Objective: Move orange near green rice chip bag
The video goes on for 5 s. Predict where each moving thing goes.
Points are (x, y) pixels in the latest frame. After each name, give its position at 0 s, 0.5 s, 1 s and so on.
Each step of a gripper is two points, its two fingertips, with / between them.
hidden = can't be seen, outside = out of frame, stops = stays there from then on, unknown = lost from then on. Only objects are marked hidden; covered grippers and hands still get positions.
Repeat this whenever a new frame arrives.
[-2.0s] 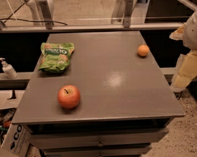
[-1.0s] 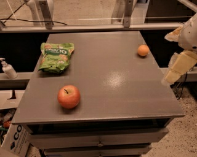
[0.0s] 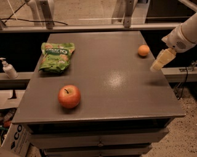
orange: (143, 50) (143, 50) (143, 50) (143, 50) (143, 50) (143, 50) (143, 50) (143, 50) (141, 48) (138, 46) (127, 48)
robot gripper: (152, 70)/(162, 40) (151, 68)/(162, 41) (149, 69)/(161, 43) (145, 66)/(157, 42) (143, 62)/(155, 41) (140, 61)/(151, 44) (139, 59)/(146, 48) (140, 57)/(144, 48) (139, 55)/(142, 47) (137, 53)/(140, 44) (127, 56)/(130, 46)

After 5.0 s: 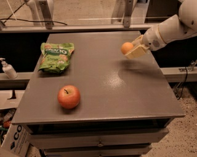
orange: (127, 48) (114, 55) (113, 55) (100, 54) (88, 54) (81, 56) (77, 59) (75, 59) (74, 60) stops
robot gripper: (127, 56)/(130, 46) (114, 63)/(116, 51) (113, 63)/(115, 51) (100, 63)/(102, 51) (87, 62)/(90, 51) (81, 64)/(83, 53) (77, 66)/(79, 55) (75, 67)/(77, 56) (72, 70)/(75, 53) (72, 73)/(77, 49) (79, 72)/(85, 45)

